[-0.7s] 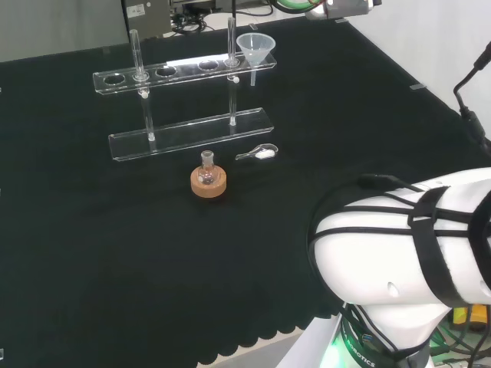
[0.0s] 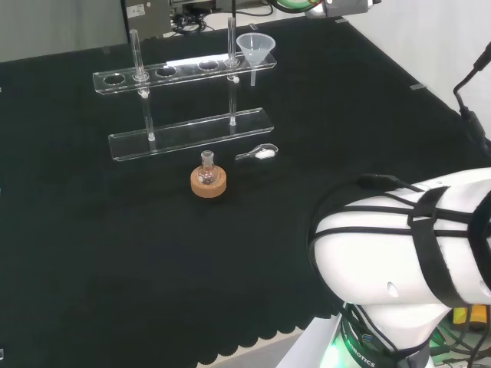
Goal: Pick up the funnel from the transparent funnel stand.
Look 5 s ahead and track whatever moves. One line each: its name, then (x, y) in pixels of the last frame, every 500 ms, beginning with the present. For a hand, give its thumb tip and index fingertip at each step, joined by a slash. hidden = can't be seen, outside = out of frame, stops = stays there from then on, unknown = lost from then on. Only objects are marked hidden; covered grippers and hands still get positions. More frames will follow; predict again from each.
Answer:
white robot hand: outside outside outside outside outside outside outside (256, 17)/(264, 0) (256, 30)/(260, 0) (256, 38)/(257, 4) (255, 43)/(255, 10)

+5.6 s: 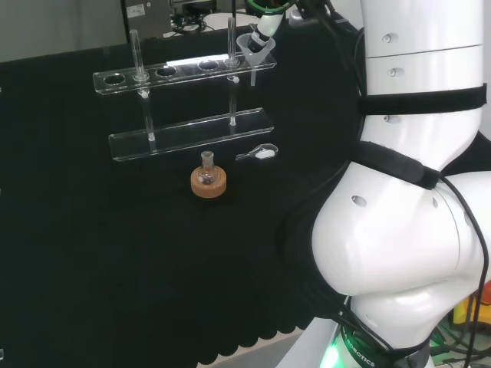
translucent plastic funnel: (255, 53) (255, 53) (255, 53) (255, 53) (255, 53) (255, 53) (255, 53) (255, 53) (255, 54) (255, 50) (258, 34)
white robot hand: (253, 48)/(254, 15) (253, 53)/(254, 21) (252, 58)/(253, 26) (252, 62)/(253, 30) (252, 63)/(254, 33) (252, 64)/(254, 36) (254, 65)/(256, 40) (256, 65)/(257, 44) (257, 64)/(259, 48) (257, 61)/(259, 46) (261, 44)/(262, 30)

